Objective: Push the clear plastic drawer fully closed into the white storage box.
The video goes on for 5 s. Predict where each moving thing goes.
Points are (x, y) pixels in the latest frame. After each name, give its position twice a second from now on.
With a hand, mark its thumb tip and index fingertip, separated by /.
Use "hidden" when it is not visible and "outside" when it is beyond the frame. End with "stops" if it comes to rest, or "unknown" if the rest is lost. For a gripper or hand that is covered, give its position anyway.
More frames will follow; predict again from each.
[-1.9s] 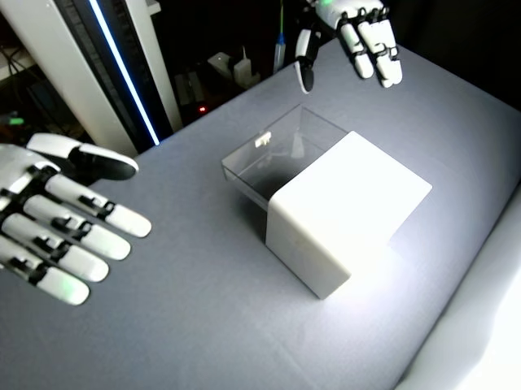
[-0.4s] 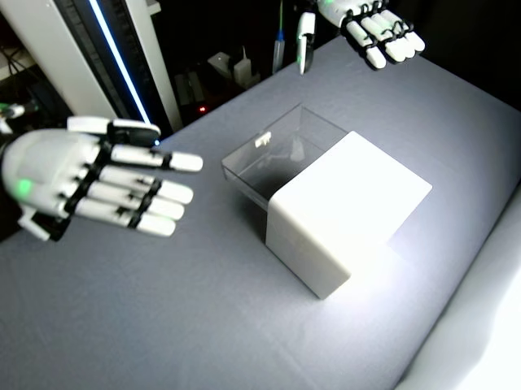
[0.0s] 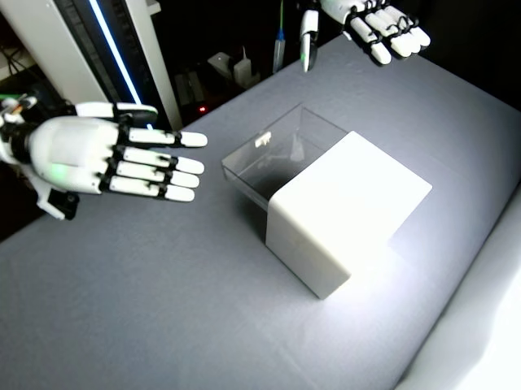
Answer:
clear plastic drawer: (290, 158) (290, 158) (290, 158) (290, 158) (290, 158) (291, 158) (296, 160) (303, 164) (309, 169) stops
left robot hand: (155, 113)/(206, 141) (158, 104)/(209, 129) (179, 102)/(234, 123) (189, 104)/(244, 121) (195, 105)/(250, 121) (196, 106)/(252, 123) (199, 105)/(255, 121) (198, 113)/(258, 133) (194, 126)/(261, 154) (198, 131)/(266, 160) (200, 119)/(272, 146)
right robot hand: (307, 70)/(387, 62) (309, 71)/(386, 63) (310, 72)/(384, 65) (309, 73)/(384, 67) (309, 74)/(384, 67) (307, 75)/(383, 71) (307, 75)/(382, 71) (309, 74)/(383, 71) stops

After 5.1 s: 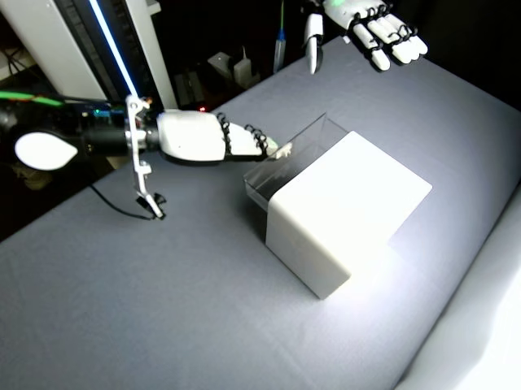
clear plastic drawer: (312, 171) (312, 171) (313, 173) (322, 179) (336, 189) (340, 190) (341, 191) (339, 190) stops
left robot hand: (200, 115)/(273, 142) (204, 108)/(278, 134) (208, 104)/(283, 130) (213, 115)/(292, 142) (221, 126)/(300, 154) (225, 131)/(302, 153) (225, 134)/(299, 156) (213, 139)/(282, 163) (201, 143)/(264, 170) (181, 165)/(234, 200) (135, 202)/(166, 265)
right robot hand: (313, 72)/(385, 68) (315, 73)/(386, 70) (316, 74)/(386, 71) (315, 73)/(386, 71) (314, 72)/(387, 69) (314, 71)/(388, 67) (318, 71)/(389, 66) (320, 70)/(391, 66) (321, 70)/(392, 65) (331, 63)/(403, 55) (340, 56)/(413, 43)

